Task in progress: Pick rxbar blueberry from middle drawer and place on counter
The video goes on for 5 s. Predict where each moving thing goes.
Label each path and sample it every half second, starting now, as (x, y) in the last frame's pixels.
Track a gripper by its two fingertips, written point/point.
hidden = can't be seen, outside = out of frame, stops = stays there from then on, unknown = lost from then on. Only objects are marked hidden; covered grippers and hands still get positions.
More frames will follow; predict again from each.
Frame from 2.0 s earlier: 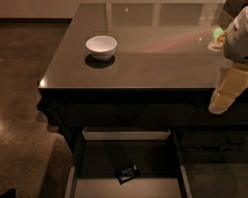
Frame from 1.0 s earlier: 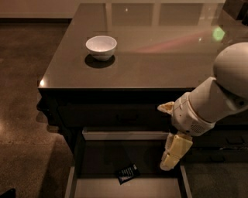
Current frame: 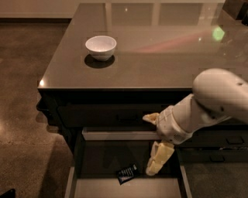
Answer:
gripper with yellow fingers: (143, 118)/(149, 173) (136, 123)/(140, 176) (133, 129)/(136, 178) (133, 135)/(134, 182) (132, 140)/(132, 186) (131, 142)/(129, 188) (131, 143)/(129, 187) (127, 149)/(126, 190) (126, 150)/(126, 191) (126, 150)/(126, 189) (127, 151)/(127, 190)

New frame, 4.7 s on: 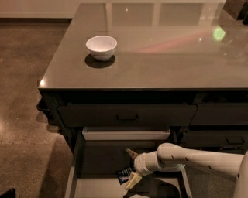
dark blue snack bar: (128, 174) (128, 174) (128, 174) (128, 174) (130, 171) (134, 165) (138, 155) (140, 145) (141, 134) (142, 113) (141, 110)
gripper with yellow fingers: (126, 150)/(127, 189) (128, 151)/(128, 190) (128, 153)/(129, 191) (126, 159)/(126, 184) (126, 160)/(126, 178) (129, 157)/(129, 171) (133, 148)/(133, 162) (134, 138)/(133, 152) (135, 127)/(134, 142) (134, 105)/(134, 121) (134, 102)/(133, 119)

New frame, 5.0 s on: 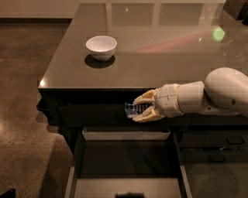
dark blue snack bar: (141, 110) (142, 85) (143, 60) (143, 43) (141, 44) (139, 47) (136, 53) (133, 62) (131, 64) (129, 66) (129, 67)
gripper with yellow fingers: (134, 102)/(133, 119) (135, 76)/(134, 93) (136, 50)/(135, 68) (136, 32)/(136, 50) (134, 33)/(134, 49) (132, 38)/(133, 52) (129, 44)/(130, 58) (127, 53)/(127, 66) (125, 56)/(126, 68) stops

